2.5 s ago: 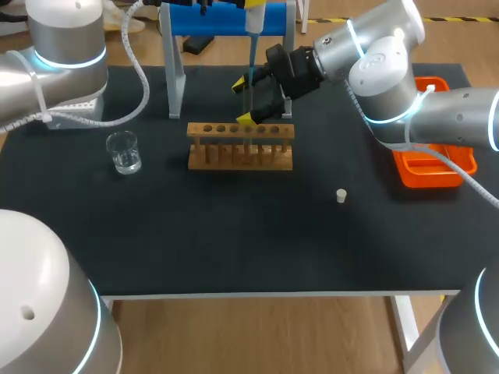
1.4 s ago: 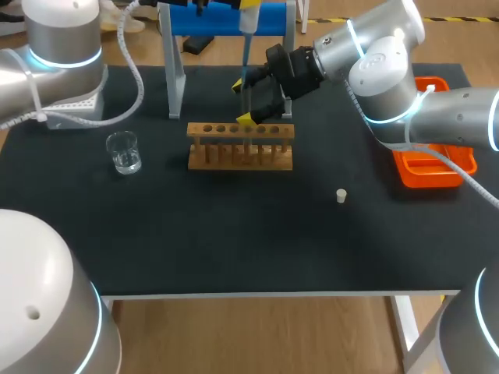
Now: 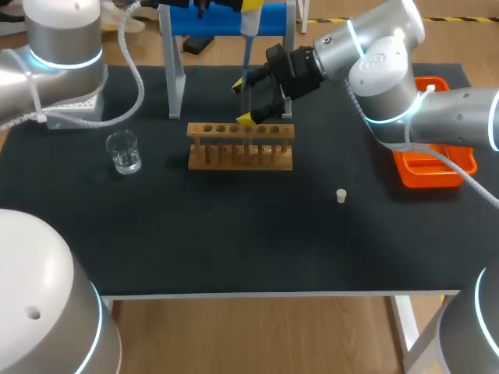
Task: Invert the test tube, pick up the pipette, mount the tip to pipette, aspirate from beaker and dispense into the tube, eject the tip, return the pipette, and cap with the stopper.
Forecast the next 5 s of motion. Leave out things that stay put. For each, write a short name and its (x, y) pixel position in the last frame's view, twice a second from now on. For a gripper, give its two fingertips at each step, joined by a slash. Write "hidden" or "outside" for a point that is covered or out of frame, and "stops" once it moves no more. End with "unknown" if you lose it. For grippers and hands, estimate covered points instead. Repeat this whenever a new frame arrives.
white pipette: (251, 15) (253, 16) (253, 18) (253, 19) (255, 20) (258, 21) (260, 23) (260, 24) stops
blue pipette tip: (247, 58) (249, 59) (249, 62) (249, 63) (250, 66) (250, 70) (251, 73) (250, 75) stops
robot's left gripper: outside outside/(264, 0) outside/(264, 5) outside/(264, 7) (267, 3)/(267, 12) (272, 6)/(272, 16) (271, 10)/(271, 20) (271, 13)/(270, 22) (272, 14)/(272, 24) stops

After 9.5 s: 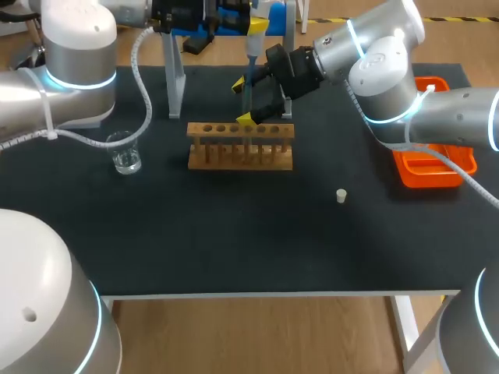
robot's right gripper: (236, 121)/(231, 93) (236, 121)/(231, 93) (236, 121)/(231, 93) (236, 121)/(231, 93) (236, 121)/(231, 93) (242, 116)/(239, 88) (276, 119)/(274, 87) (307, 115)/(308, 81) (313, 99)/(317, 65) (318, 42)/(323, 13) (316, 37)/(321, 8)

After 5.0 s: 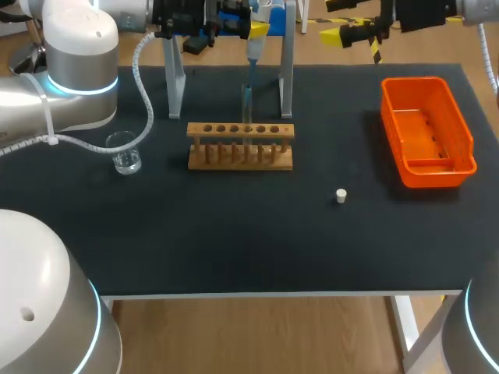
robot's right gripper: (316, 37)/(321, 8) (306, 8)/outside outside outside outside outside outside outside outside outside outside

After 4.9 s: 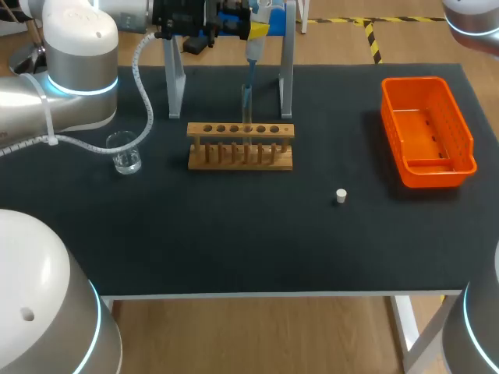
robot's right gripper: outside outside outside outside outside outside outside (316, 74)/(313, 45) (305, 108)/(306, 79) (303, 113)/(302, 83) (281, 119)/(278, 88)

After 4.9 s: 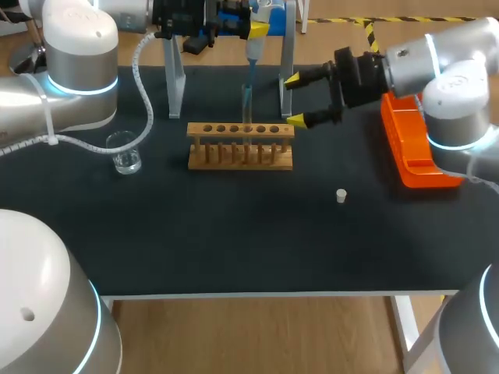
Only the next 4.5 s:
robot's right gripper: (286, 121)/(283, 89) (259, 120)/(256, 90) (247, 121)/(245, 92) (246, 121)/(244, 92) (246, 121)/(244, 92) (244, 121)/(241, 92) stops

